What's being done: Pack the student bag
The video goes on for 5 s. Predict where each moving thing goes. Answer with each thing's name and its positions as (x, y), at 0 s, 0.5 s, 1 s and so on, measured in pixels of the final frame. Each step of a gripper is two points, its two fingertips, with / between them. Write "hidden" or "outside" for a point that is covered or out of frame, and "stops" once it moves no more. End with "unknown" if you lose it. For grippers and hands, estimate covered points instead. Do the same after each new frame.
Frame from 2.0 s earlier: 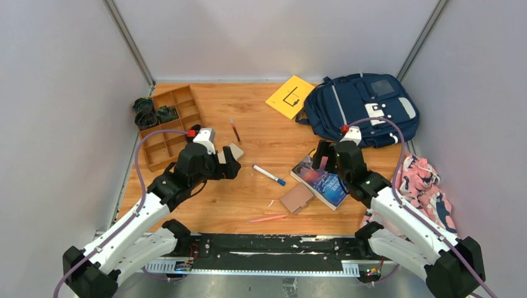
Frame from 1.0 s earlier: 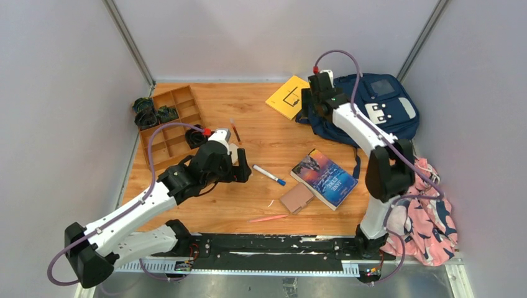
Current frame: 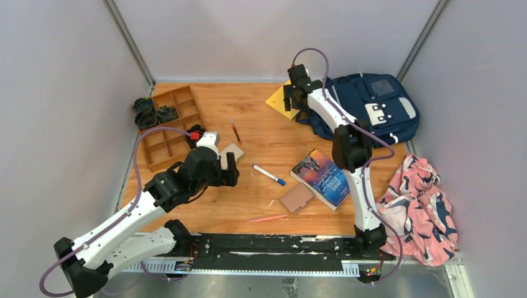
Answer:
robot's left gripper: (214, 170)/(238, 172) (218, 169)/(242, 171) (221, 169)/(245, 170) (224, 169)/(247, 170) (226, 170)/(249, 171) (229, 170)/(252, 172) (231, 169)/(255, 171) (238, 167)/(261, 168) (241, 162)/(264, 163) (238, 152)/(263, 152) (235, 149)/(258, 149)
robot's right gripper: (291, 109)/(308, 108) (302, 113)/(320, 108) (310, 120)/(317, 117) (315, 121)/(315, 121) (313, 118)/(326, 115) (320, 117)/(332, 115) (330, 115)/(330, 115) (353, 96)/(353, 96) (342, 113)/(349, 115) (333, 106)/(344, 108) (308, 83)/(321, 84)

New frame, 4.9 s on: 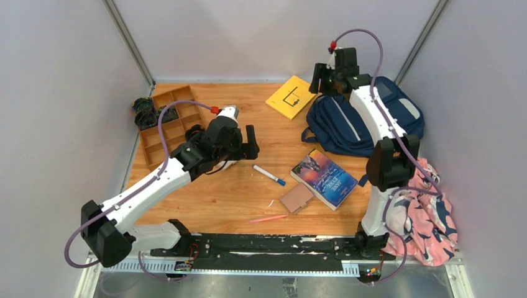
yellow book: (292, 97) (292, 97) (292, 97) (287, 98) (274, 101) (256, 106) (249, 108) stops
robot's left gripper: (234, 149)/(258, 148) (236, 154)/(259, 155) (239, 155)/(262, 156) (240, 154)/(262, 155) (235, 156)/(258, 156) (227, 161)/(250, 160) (235, 166)/(256, 165) (238, 166)/(259, 165) (238, 168)/(259, 166) (240, 169)/(260, 167) (243, 158)/(264, 157)
robot's right gripper: (311, 89)/(324, 91) (303, 78)/(318, 80) (309, 77)/(323, 83) (303, 82)/(316, 89) (279, 98)/(291, 98) (265, 112)/(279, 108) (320, 118)/(335, 117) (318, 123)/(330, 123) (322, 122)/(327, 122) (323, 121)/(323, 121) (328, 97)/(329, 97)

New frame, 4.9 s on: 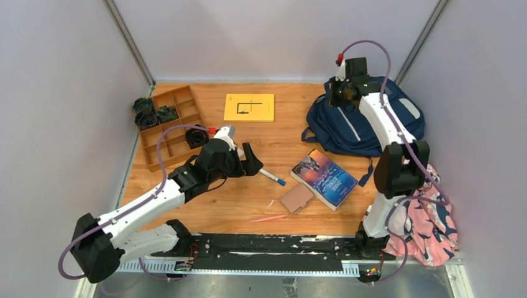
navy backpack: (364, 116) (364, 116) (364, 116) (350, 119) (344, 122) (345, 123) (346, 124) (349, 124) (352, 124) stops
pinkish-brown wallet: (296, 198) (296, 198) (296, 198) (294, 205) stops
robot's left gripper: (241, 164)/(262, 163) (247, 158)/(268, 157) (248, 159)/(269, 158) (253, 156)/(274, 154) (271, 139)/(291, 136) (293, 133)/(300, 131) (254, 112)/(276, 108) (223, 118)/(244, 114) (218, 114)/(238, 110) (230, 117)/(247, 112) (228, 121)/(246, 115)
robot's right gripper: (327, 104)/(327, 104) (322, 120)/(332, 120) (326, 127)/(326, 127) (329, 108)/(329, 108) (325, 107)/(325, 107) (327, 106)/(327, 106) (328, 108)/(328, 108) (321, 124)/(322, 124) (322, 122)/(322, 122) (314, 114)/(326, 118) (276, 94)/(288, 95)

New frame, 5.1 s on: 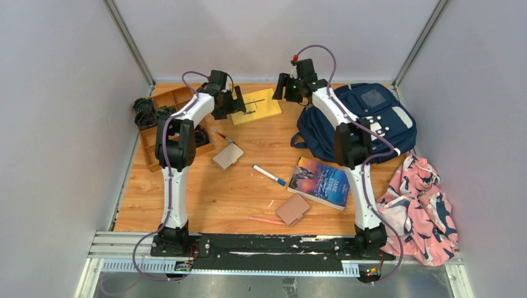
navy backpack: (356, 123) (356, 123) (356, 123) (357, 123) (360, 123) (362, 123) (362, 123) (363, 123) (366, 123) stops
yellow book: (254, 106) (254, 107) (256, 113) (262, 125) (275, 140) (282, 147) (283, 147) (284, 147) (286, 147) (285, 147) (282, 150)
robot's left gripper: (227, 118)/(245, 111) (231, 112)/(247, 104) (232, 118)/(239, 114) (238, 124)/(240, 123) (266, 135)/(268, 134) (256, 136)/(266, 132) (247, 153)/(265, 147) (248, 160)/(267, 154) (251, 154)/(270, 148) stops
robot's right gripper: (273, 97)/(286, 100) (268, 102)/(279, 106) (279, 113)/(279, 113) (286, 127)/(286, 127) (267, 129)/(267, 129) (274, 142)/(278, 142) (289, 143)/(299, 143) (291, 136)/(304, 136) (288, 130)/(306, 128) (286, 127)/(304, 126) (280, 128)/(297, 129)

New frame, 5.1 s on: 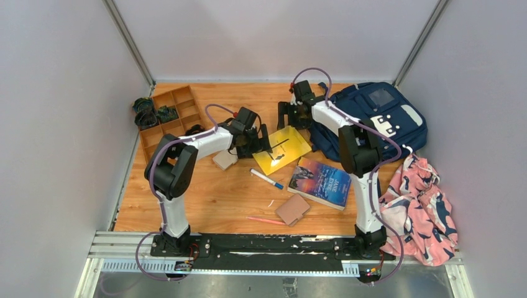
yellow book: (281, 151) (278, 151) (275, 152) (266, 154) (266, 152) (268, 152) (267, 151) (276, 158) (289, 171) (287, 164) (285, 157)
white marker with blue cap: (267, 179) (258, 192) (250, 202) (247, 207) stops
robot's left gripper: (253, 157)/(272, 151) (250, 154)/(269, 148) (246, 144)/(266, 138) (241, 176)/(261, 169) (242, 171)/(261, 167) (243, 168)/(262, 165) (241, 169)/(261, 166) (250, 177)/(269, 179) (259, 165)/(278, 169) (260, 164)/(279, 166) (264, 163)/(281, 163)
robot's right gripper: (277, 130)/(294, 131) (285, 142)/(304, 141) (284, 145)/(302, 145) (275, 147)/(290, 149) (280, 149)/(292, 152) (282, 152)/(294, 157) (281, 145)/(291, 149) (290, 161)/(302, 164) (302, 187)/(318, 190) (307, 177)/(319, 185) (305, 171)/(306, 172)

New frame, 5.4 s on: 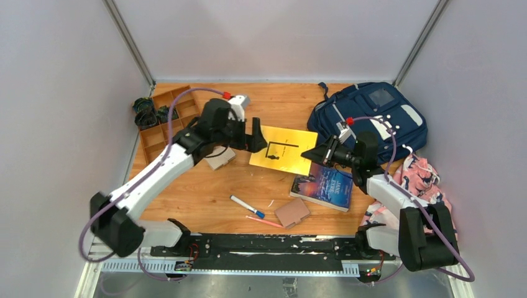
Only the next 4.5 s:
navy backpack: (368, 123) (368, 123) (368, 123) (368, 123) (368, 123) (367, 123) (352, 123) (334, 123) (315, 125) (298, 126)
yellow book: (283, 151) (276, 133) (268, 136) (231, 116) (231, 129) (231, 132) (234, 133) (246, 132) (267, 131) (284, 129)
robot's left gripper: (247, 139)/(267, 144) (242, 148)/(255, 147) (256, 135)/(257, 135) (223, 116)/(225, 114) (223, 131)/(225, 130) (224, 131)/(226, 130) (226, 133)/(228, 132) (228, 130)/(230, 129) (247, 131)/(249, 129) (281, 128)/(282, 126)
robot's right gripper: (302, 154)/(303, 155) (298, 139)/(298, 139) (291, 140)/(291, 141) (294, 112)/(305, 115) (323, 139)/(336, 138) (323, 135)/(333, 135) (322, 123)/(322, 123) (286, 114)/(286, 114) (276, 108)/(276, 108) (272, 107)/(273, 107)

